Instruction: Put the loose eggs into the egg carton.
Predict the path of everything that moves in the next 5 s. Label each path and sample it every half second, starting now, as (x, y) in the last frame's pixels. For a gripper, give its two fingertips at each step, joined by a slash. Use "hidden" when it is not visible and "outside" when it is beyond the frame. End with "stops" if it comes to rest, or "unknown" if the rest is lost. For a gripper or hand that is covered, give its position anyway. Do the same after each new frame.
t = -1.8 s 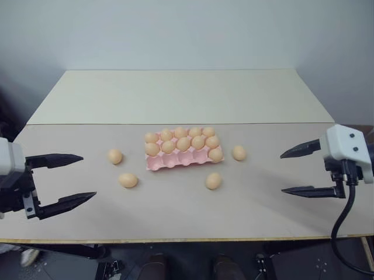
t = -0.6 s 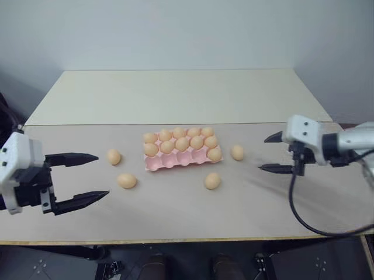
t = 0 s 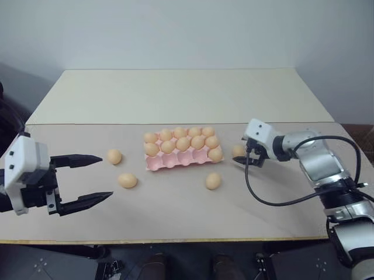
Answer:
brown egg: (238, 153) (237, 148) (220, 141) (198, 142) (200, 154) stops
left gripper: (103, 159)/(114, 192) (101, 161)/(112, 194) (98, 165)/(108, 198) (94, 170)/(105, 202) (94, 171)/(105, 202) (95, 170)/(105, 202) (96, 168)/(106, 200) (103, 167)/(112, 199) (106, 169)/(115, 201) (105, 171)/(114, 202) (101, 172)/(111, 204)
right gripper: (241, 139)/(232, 159) (240, 139)/(231, 154) (223, 134)/(215, 148) (199, 129)/(190, 147) (203, 134)/(193, 157) (238, 148)/(232, 175) (263, 156)/(259, 185) (240, 162)/(236, 189) (219, 169)/(215, 192) (213, 172)/(210, 190) (207, 167)/(204, 186)

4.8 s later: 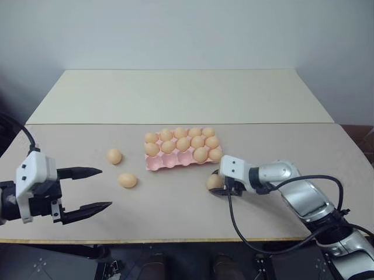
brown egg: (214, 183) (203, 174) (192, 165) (182, 157) (184, 157) (186, 157) (186, 157) stops
brown egg: (127, 180) (126, 181) (124, 182) (123, 182) (126, 181) (128, 180) (129, 180) (128, 180) (129, 175) (143, 159) (166, 152)
left gripper: (103, 171)/(113, 202) (99, 175)/(109, 206) (96, 178)/(106, 209) (93, 182)/(103, 212) (103, 177)/(113, 206) (112, 173)/(122, 200) (127, 168)/(135, 192) (136, 170)/(143, 188) (139, 167)/(144, 178) (153, 151)/(159, 161) (173, 136)/(180, 150)
right gripper: (212, 173)/(209, 191) (200, 159)/(197, 180) (188, 144)/(186, 169) (179, 130)/(177, 157) (204, 143)/(200, 171) (230, 156)/(224, 185) (244, 164)/(236, 192) (247, 165)/(238, 192) (248, 164)/(237, 190) (246, 161)/(234, 187) (246, 158)/(233, 184)

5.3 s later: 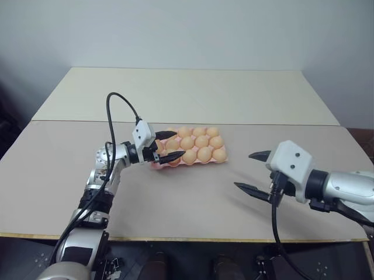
brown egg: hidden hidden (118, 154) (118, 154) (118, 155) (116, 155) (115, 156) (109, 159) (124, 154) (155, 141) (158, 156)
left gripper: (178, 133)/(186, 152) (125, 141)/(138, 159) (77, 148)/(95, 167) (87, 146)/(104, 158) (97, 145)/(114, 150) (106, 150)/(122, 152) (111, 154)/(129, 155) (105, 156)/(117, 162) (120, 148)/(133, 155) (156, 129)/(166, 140) (158, 133)/(168, 149)
right gripper: (248, 156)/(234, 183) (243, 153)/(233, 183) (240, 150)/(234, 184) (242, 150)/(235, 183) (244, 149)/(236, 181) (248, 152)/(239, 183) (252, 150)/(242, 179) (254, 149)/(243, 178) (254, 148)/(243, 177) stops

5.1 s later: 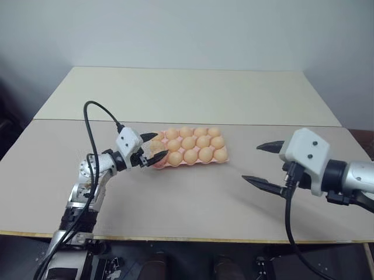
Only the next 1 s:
left gripper: (158, 134)/(169, 150) (141, 120)/(156, 138) (97, 143)/(110, 167)
right gripper: (256, 148)/(241, 176) (258, 146)/(243, 175) (263, 151)/(253, 182)

